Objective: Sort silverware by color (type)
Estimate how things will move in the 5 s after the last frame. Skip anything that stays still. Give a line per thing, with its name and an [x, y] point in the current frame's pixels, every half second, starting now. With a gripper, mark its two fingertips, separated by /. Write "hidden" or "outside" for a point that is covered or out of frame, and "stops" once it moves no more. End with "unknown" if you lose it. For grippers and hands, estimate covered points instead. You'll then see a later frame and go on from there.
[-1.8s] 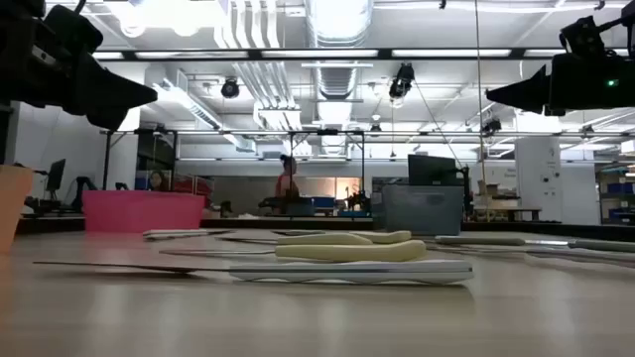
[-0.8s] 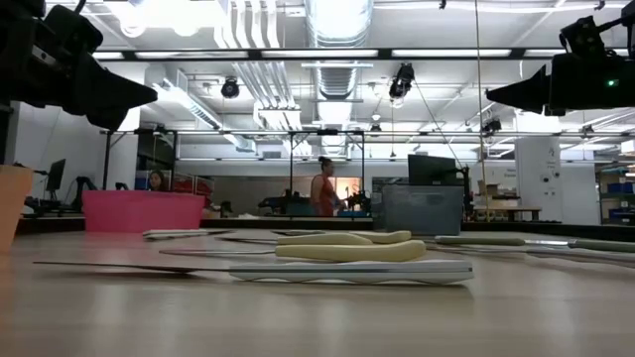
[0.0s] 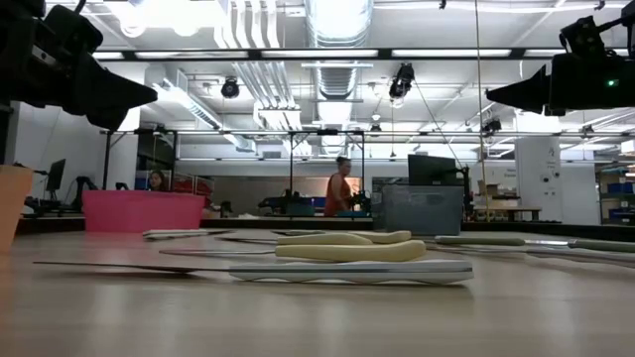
robot's left gripper: [156, 97]/[156, 97] [156, 96]/[156, 96] [156, 96]/[156, 96] [156, 96]/[156, 96] [156, 97]/[156, 97] [156, 97]/[156, 97] [163, 58]/[163, 58] [166, 25]/[166, 25] [186, 10]/[186, 10] [206, 29]/[206, 29] [224, 40]/[224, 40]
robot's right gripper: [480, 112]/[481, 112] [480, 112]/[481, 112] [480, 112]/[481, 112] [480, 112]/[481, 112] [480, 112]/[481, 112] [480, 112]/[481, 113] [473, 81]/[474, 86] [444, 74]/[447, 79] [412, 69]/[417, 75] [362, 90]/[367, 96] [363, 164]/[370, 168]

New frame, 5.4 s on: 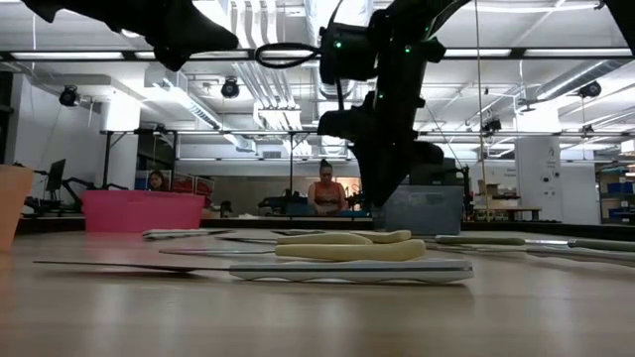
yellow-handled knife: [355, 236] [355, 236] [355, 236] [355, 236] [355, 236] [357, 235] [358, 230] [357, 215] [356, 189] [358, 169] [350, 141]
robot's left gripper: [237, 44]/[237, 44] [242, 40]/[242, 40] [239, 32]/[239, 32] [230, 28]/[230, 28] [216, 14]/[216, 14] [218, 21]/[218, 21] stops
robot's right gripper: [370, 203]/[377, 204] [359, 205]/[366, 207] [351, 203]/[358, 205] [348, 214]/[363, 214] [348, 235]/[363, 234] [353, 238]/[359, 238] [353, 236]/[357, 236] [350, 208]/[353, 209] [347, 187]/[350, 188] [346, 162]/[349, 164] [333, 124]/[336, 126]

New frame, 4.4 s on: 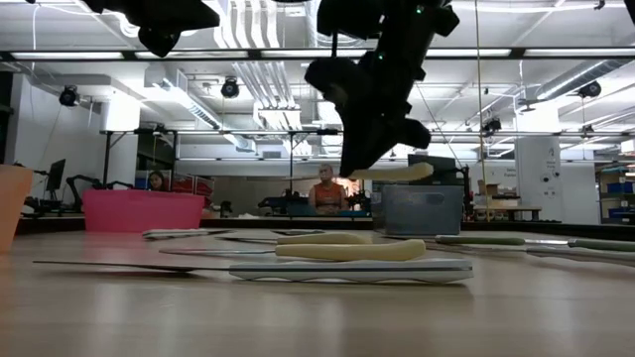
yellow-handled knife: [359, 175] [351, 147] [347, 122] [391, 132] [418, 142] [422, 144] [427, 147] [434, 165] [421, 169] [413, 178] [414, 182]
robot's right gripper: [349, 172]/[351, 173] [336, 129]/[339, 130] [341, 123]/[343, 124] [391, 132]/[393, 133] [422, 144]/[424, 144] [426, 144]/[428, 145] [422, 149]/[424, 149] [426, 167]/[428, 167] [412, 169]/[414, 169] [408, 179]/[410, 179] [409, 187]/[411, 187]

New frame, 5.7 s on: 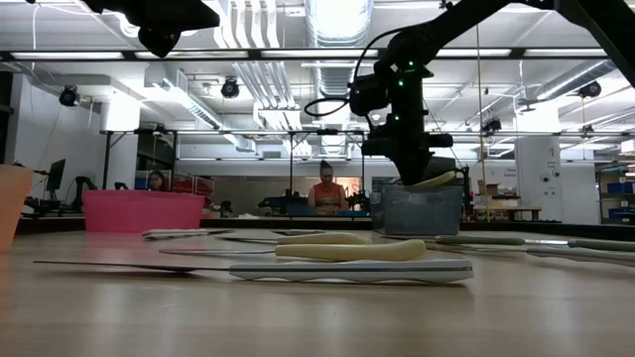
yellow-handled knife: [415, 187] [421, 194] [421, 198] [421, 202] stops
robot's left gripper: [219, 21]/[219, 21] [219, 20]/[219, 20] [219, 20]/[219, 20] [219, 20]/[219, 20] [219, 21]/[219, 21] [225, 42]/[225, 42] [212, 144]/[212, 144] [181, 199]/[181, 199] [188, 208]/[188, 208] [200, 197]/[200, 197] [198, 199]/[198, 199]
robot's right gripper: [410, 187]/[412, 187] [415, 196]/[417, 196] [411, 199]/[416, 197] [407, 188]/[412, 187] [388, 143]/[393, 143] [374, 98]/[377, 100] [377, 86]/[379, 88] [375, 81]/[376, 82] [376, 84]/[377, 85] [379, 91]/[379, 91] [386, 88]/[385, 89]

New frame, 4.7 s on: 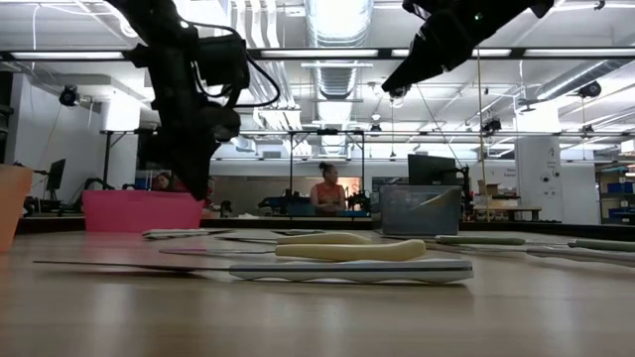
white-handled knife: [189, 233] [189, 233] [189, 233] [189, 233] [190, 233] [192, 222] [192, 194] [134, 124] [39, 109] hidden hidden
robot's left gripper: [200, 198]/[200, 198] [197, 200]/[197, 200] [190, 217]/[194, 217] [188, 233]/[200, 234] [191, 234]/[200, 235] [199, 234]/[199, 234] [210, 203]/[210, 203] [150, 130]/[150, 130] outside outside outside

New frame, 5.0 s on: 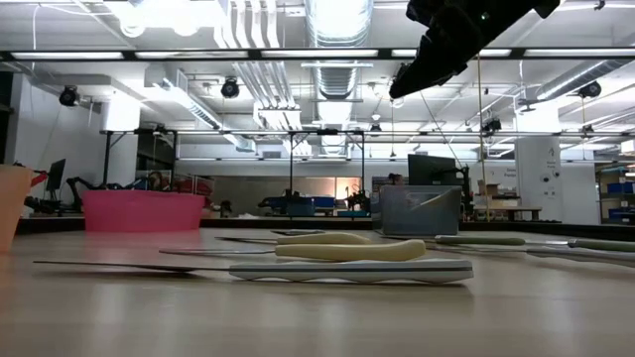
orange plastic tub: [10, 208] [20, 208] [25, 208] stops
robot's left gripper: outside outside outside outside outside outside [11, 50]/[6, 44] [112, 72]/[109, 71] outside outside outside
robot's right gripper: [391, 94]/[391, 95] [391, 94]/[391, 95] [391, 94]/[391, 95] [391, 94]/[391, 95] [391, 94]/[391, 95] [391, 94]/[391, 96] [387, 99]/[388, 101] [371, 102]/[373, 106] [370, 89]/[371, 93] stops

